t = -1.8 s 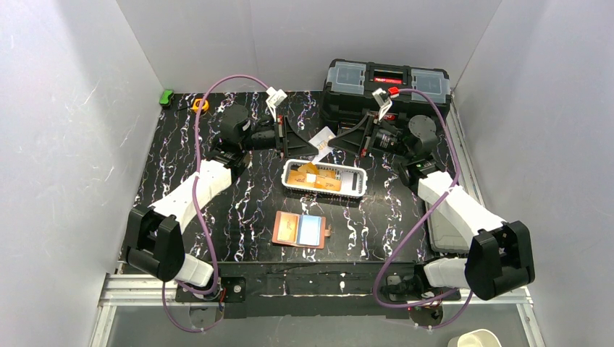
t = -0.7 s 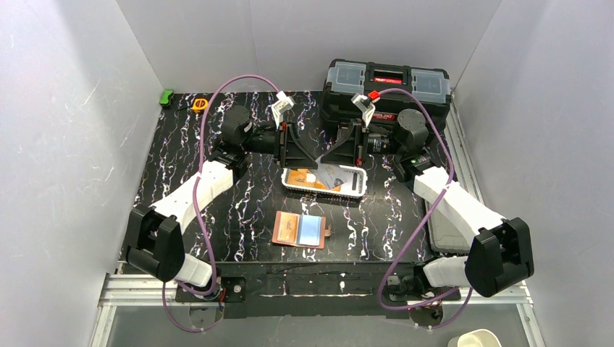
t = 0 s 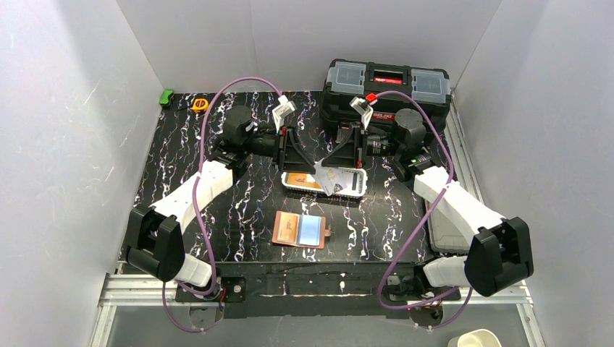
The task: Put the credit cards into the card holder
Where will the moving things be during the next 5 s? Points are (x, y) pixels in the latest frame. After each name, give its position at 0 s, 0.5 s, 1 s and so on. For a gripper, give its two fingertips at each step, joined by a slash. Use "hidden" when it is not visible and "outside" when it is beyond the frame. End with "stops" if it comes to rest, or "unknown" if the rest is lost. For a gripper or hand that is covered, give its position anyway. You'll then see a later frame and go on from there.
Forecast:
silver credit card: (328, 178) (331, 176) (334, 166) (338, 158) (335, 160) (333, 158) (332, 154) (326, 181) (326, 210) (327, 239) (327, 243)
silver credit card: hidden hidden hidden (337, 167) (325, 202) stops
left gripper: (316, 170)/(314, 173) (317, 171)/(314, 173) (323, 157)/(320, 160) (328, 146)/(326, 149) (326, 150)/(324, 153) (325, 148)/(324, 151) (324, 144)/(322, 147) (305, 165)/(300, 168) (293, 188)/(288, 191) (283, 210)/(276, 213) (281, 213)/(274, 217)
right gripper: (321, 162)/(323, 165) (323, 159)/(325, 162) (329, 150)/(331, 153) (334, 144)/(336, 147) (333, 149)/(335, 152) (334, 153)/(336, 156) (333, 154)/(335, 156) (327, 179)/(329, 182) (327, 207)/(329, 210) (328, 235)/(331, 237) (328, 239)/(331, 241)

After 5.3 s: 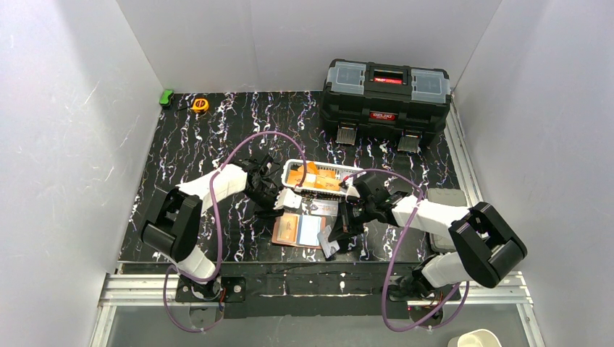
silver credit card: (327, 243) (327, 243) (327, 243) (324, 238) (318, 234) (307, 229) (299, 228) (295, 229) (298, 230) (301, 228) (303, 226)
left gripper: (281, 213)/(274, 217) (281, 214)/(274, 218) (281, 214)/(274, 218) (281, 215)/(274, 219) (280, 216)/(273, 219) (277, 214)/(271, 217) (274, 213)/(268, 216) (271, 211)/(265, 213) (274, 222)/(269, 224) (274, 226)/(269, 228) (274, 227)/(269, 229)
right gripper: (328, 239)/(331, 241) (328, 239)/(331, 241) (328, 240)/(331, 241) (323, 234)/(326, 235) (316, 228)/(319, 230) (305, 225)/(308, 227) (298, 224)/(301, 226) (295, 226)/(297, 228) (298, 227)/(301, 229) stops

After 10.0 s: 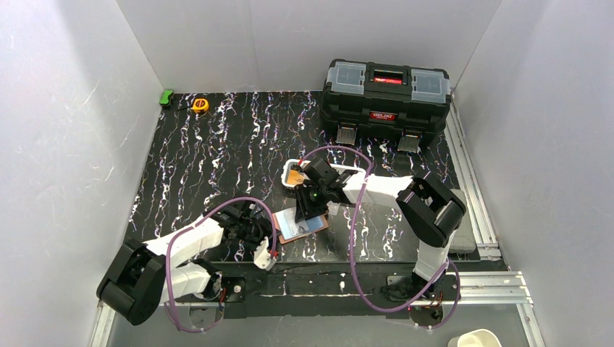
silver credit card: (296, 223) (296, 223) (292, 224) (286, 226) (283, 227) (282, 229) stops
orange credit card: (301, 178) (301, 178) (301, 178) (301, 178) hidden hidden hidden (301, 178) (301, 178) (301, 178) (319, 184)
left gripper: (279, 232)/(275, 237) (280, 231)/(276, 237) (280, 231)/(276, 237) (277, 233)/(273, 238) (274, 235)/(270, 239) (272, 212)/(263, 219) (270, 189)/(257, 198) (268, 166)/(250, 177) (265, 168)/(247, 179) stops
right gripper: (296, 221)/(306, 220) (296, 221)/(306, 220) (292, 224)/(303, 221) (287, 226)/(298, 222) (283, 225)/(294, 220) (291, 203)/(302, 199) (300, 181)/(309, 177) (308, 159)/(317, 156) (293, 167)/(302, 164) (285, 173)/(295, 170) (302, 179)/(312, 176)

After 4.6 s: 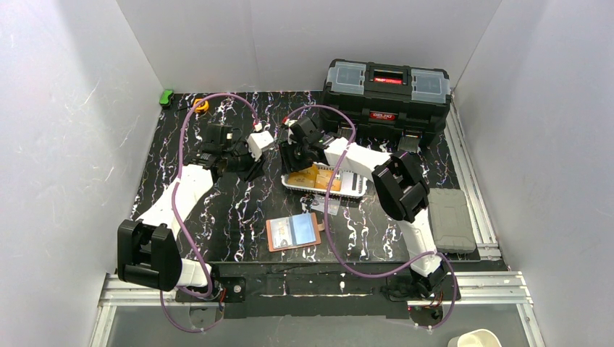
orange credit card: (301, 178) (322, 185) (332, 188) stops
left gripper: (264, 171)/(247, 180) (264, 172)/(247, 182) (264, 173)/(247, 182) (264, 172)/(247, 182) (271, 168)/(251, 177) (277, 168)/(259, 182) (281, 156)/(268, 199) (289, 164)/(282, 190) (296, 169)/(292, 189) (302, 171)/(297, 190) (304, 172)/(298, 190)
right gripper: (284, 173)/(295, 171) (305, 179)/(315, 177) (321, 178)/(331, 177) (303, 181)/(314, 179) (310, 173)/(320, 173) (336, 143)/(349, 151) (322, 147)/(343, 155) (309, 168)/(324, 173) (305, 177)/(318, 183) stops

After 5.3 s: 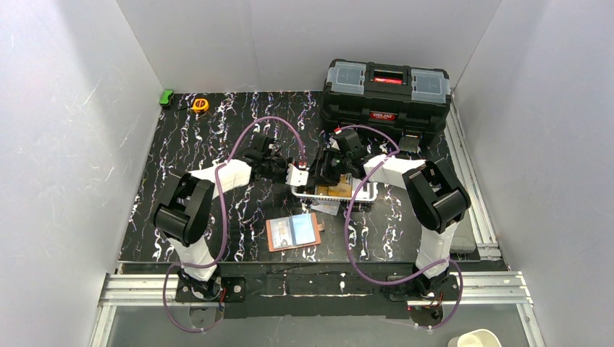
black credit card: (308, 183) (308, 183) (308, 183) (308, 182) (309, 178) (307, 173) (305, 170) (304, 170) (304, 172) (303, 174) (300, 176)
left gripper: (303, 172)/(297, 189) (302, 171)/(297, 188) (302, 170)/(296, 188) (301, 164)/(296, 185) (296, 155)/(293, 181) (295, 155)/(293, 178) (297, 163)/(295, 170) (297, 166)/(296, 168) stops
right gripper: (308, 180)/(319, 185) (307, 181)/(316, 184) (308, 181)/(315, 183) (311, 182)/(315, 184) (311, 178)/(314, 181) (310, 174)/(312, 177) (307, 171)/(309, 174) (307, 173)/(309, 175) (310, 173)/(312, 176) (311, 173)/(313, 176) (302, 177)/(304, 179)

